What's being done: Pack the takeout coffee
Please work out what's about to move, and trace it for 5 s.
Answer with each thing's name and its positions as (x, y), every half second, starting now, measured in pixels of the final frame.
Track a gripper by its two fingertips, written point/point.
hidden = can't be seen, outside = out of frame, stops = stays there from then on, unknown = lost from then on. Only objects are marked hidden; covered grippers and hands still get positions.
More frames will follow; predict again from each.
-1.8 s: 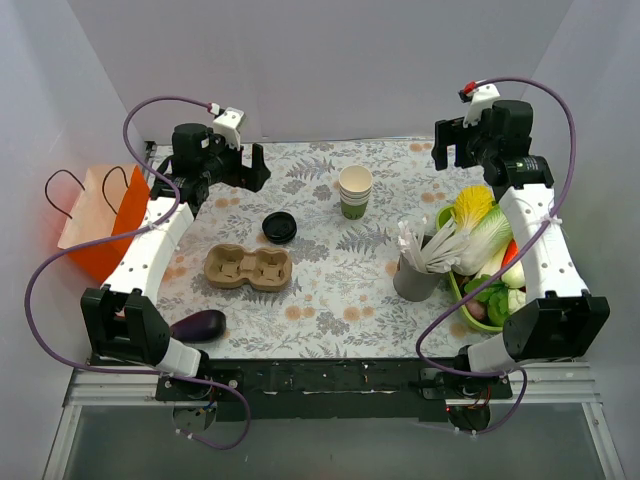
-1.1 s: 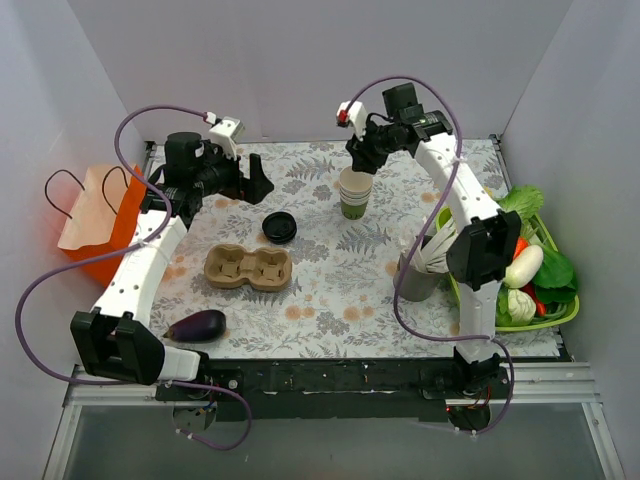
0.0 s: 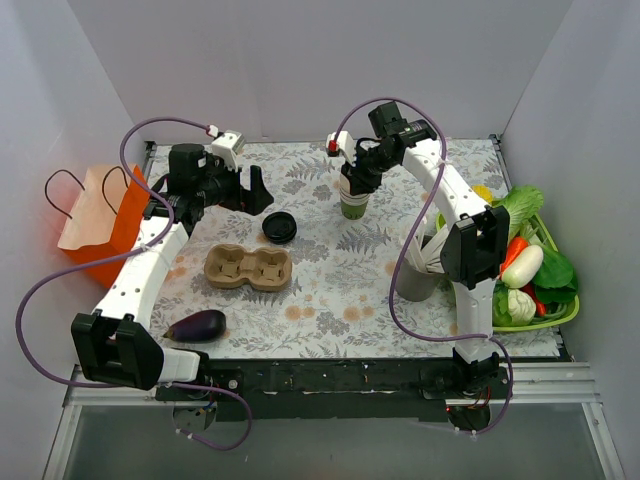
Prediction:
stack of green paper cups: (355, 195) (355, 195) (356, 194) (357, 196) (359, 198) (359, 194) (359, 191) (359, 190) (359, 188) (358, 184) (358, 181)
robot's left gripper: (243, 188)/(274, 198) (244, 189)/(274, 198) (244, 191)/(274, 201) (247, 193)/(276, 202) (276, 191)/(297, 188) (319, 198)/(333, 183) (335, 190)/(346, 174) (338, 195)/(351, 180) (338, 193)/(352, 179) (341, 186)/(354, 173) (314, 160)/(335, 155)
robot's right gripper: (351, 194)/(352, 188) (354, 191)/(354, 188) (355, 193)/(355, 193) (356, 189)/(356, 189) (361, 185)/(361, 185) (361, 177)/(361, 177) (359, 179)/(359, 179) (358, 179)/(358, 179) (357, 174)/(357, 174) (356, 144)/(356, 144) (364, 189)/(364, 189)

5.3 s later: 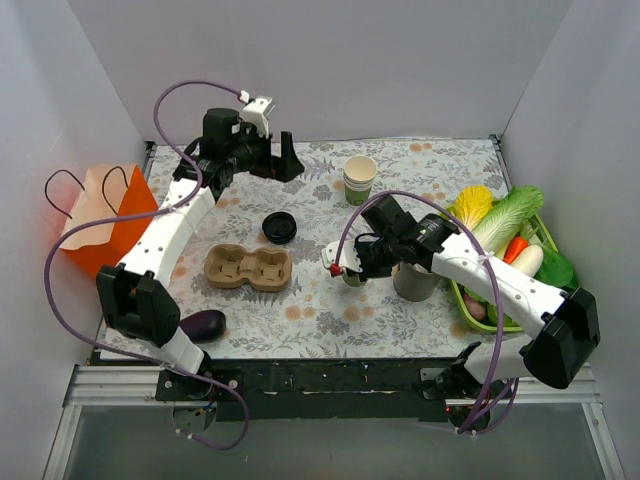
green paper cup: (354, 267) (346, 265) (342, 266) (337, 266) (328, 264) stops
robot's left gripper: (275, 160)/(305, 168) (262, 207)/(291, 223) (259, 217)/(287, 235) (260, 219)/(288, 237) (265, 216)/(292, 235) (280, 212)/(297, 225) (287, 219)/(297, 225) (288, 225)/(295, 230) (290, 232)/(295, 235) stops
robot's right gripper: (358, 271)/(358, 271) (353, 271)/(353, 271) (355, 280)/(355, 280) (342, 281)/(342, 281) (335, 278)/(333, 273) (329, 255)/(326, 233) (353, 232)/(358, 210) stops

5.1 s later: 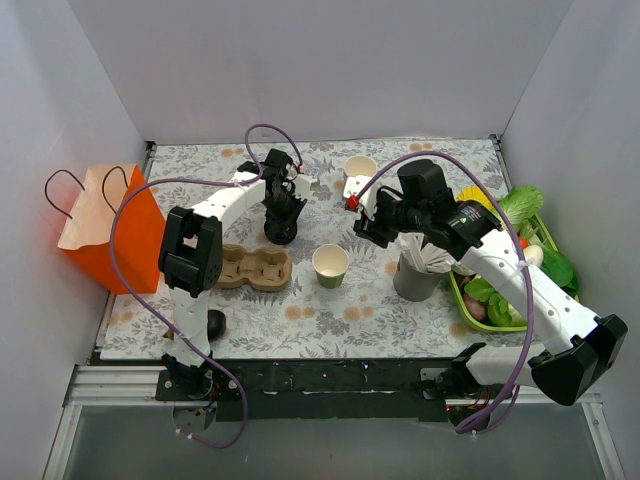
grey holder with white wrapped straws: (420, 266) (420, 266) (420, 266) (420, 266) (420, 266) (419, 264) (419, 259) (418, 252) (417, 244) (415, 236) (415, 234)
robot's left gripper: (290, 236)/(292, 237) (289, 234)/(292, 236) (289, 234)/(290, 235) (288, 220)/(289, 221) (283, 219)/(288, 223) (282, 221)/(289, 225) (282, 222)/(289, 227) (282, 223)/(290, 228) (283, 230)/(289, 234) (279, 238)/(283, 241) (282, 227)/(283, 228)
robot's right gripper: (357, 232)/(362, 212) (356, 232)/(362, 212) (356, 232)/(361, 212) (355, 233)/(360, 213) (385, 279)/(382, 265) (410, 300)/(409, 297) (413, 287)/(412, 285) (406, 267)/(405, 266) (385, 239)/(385, 237) (380, 247)/(379, 245) (378, 249)/(378, 246)

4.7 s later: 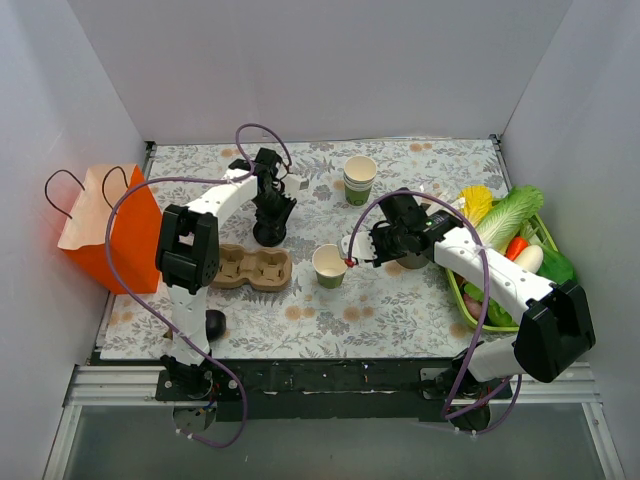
black cup lid: (269, 232) (275, 227) (274, 226) (272, 227) (278, 228) (293, 229) (321, 246) (335, 258) (331, 256) stops
robot's left gripper: (280, 236)/(282, 237) (280, 221)/(282, 222) (281, 217)/(282, 217) (282, 218)/(283, 218) (281, 211)/(282, 211) (285, 213)/(286, 213) (322, 239)/(323, 239) (332, 253)/(332, 253) (328, 247)/(328, 246) (324, 247)/(324, 246) (319, 245)/(320, 244)
robot's right gripper: (379, 248)/(378, 245) (376, 246)/(375, 244) (368, 241)/(368, 238) (367, 244)/(366, 241) (366, 244)/(365, 241) (347, 225)/(347, 216) (350, 241)/(354, 230) (362, 275)/(366, 265) (350, 271)/(355, 262) (340, 267)/(345, 259) (340, 263)/(345, 256)

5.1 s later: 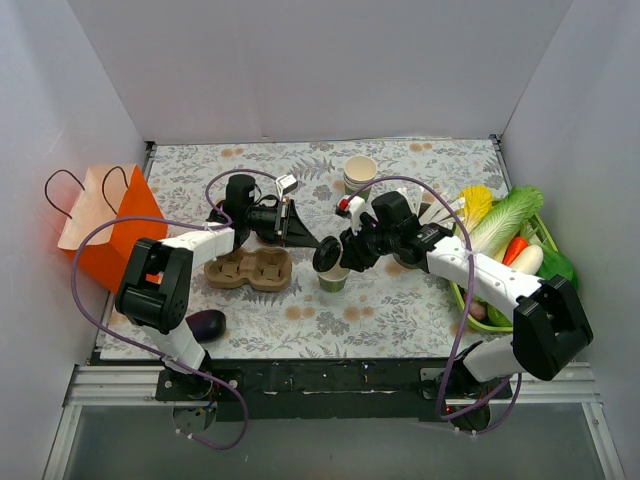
robot's left gripper: (319, 245)/(320, 244) (318, 248)/(319, 247) (317, 251)/(318, 249) (315, 253)/(316, 251) (313, 254)/(316, 252) (308, 258)/(312, 256) (308, 265)/(312, 263) (307, 267)/(311, 264) (306, 271)/(311, 268) stops
robot's right gripper: (340, 263)/(346, 256) (342, 265)/(348, 258) (342, 264)/(348, 257) (342, 262)/(348, 255) (341, 261)/(346, 254) (335, 256)/(340, 249) (331, 259)/(336, 251) (328, 259)/(332, 251) (327, 248)/(332, 240) (353, 240)/(359, 232) (359, 255)/(364, 248)

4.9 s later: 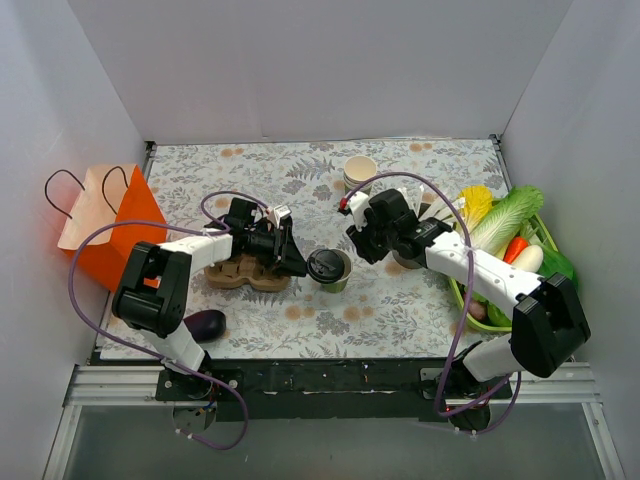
robot's left gripper: (306, 274)/(311, 270) (308, 273)/(313, 269) (308, 269)/(314, 265) (310, 267)/(317, 263) (305, 265)/(313, 261) (306, 254)/(315, 250) (313, 256)/(319, 250) (316, 260)/(321, 253) (318, 261)/(323, 253) stops
robot's right gripper: (359, 253)/(365, 246) (356, 260)/(362, 254) (355, 264)/(361, 258) (355, 264)/(360, 258) (364, 260)/(370, 254) (347, 266)/(357, 251) (336, 270)/(346, 259) (338, 265)/(347, 256) (344, 259)/(355, 251) (342, 266)/(353, 260) (344, 266)/(352, 263)

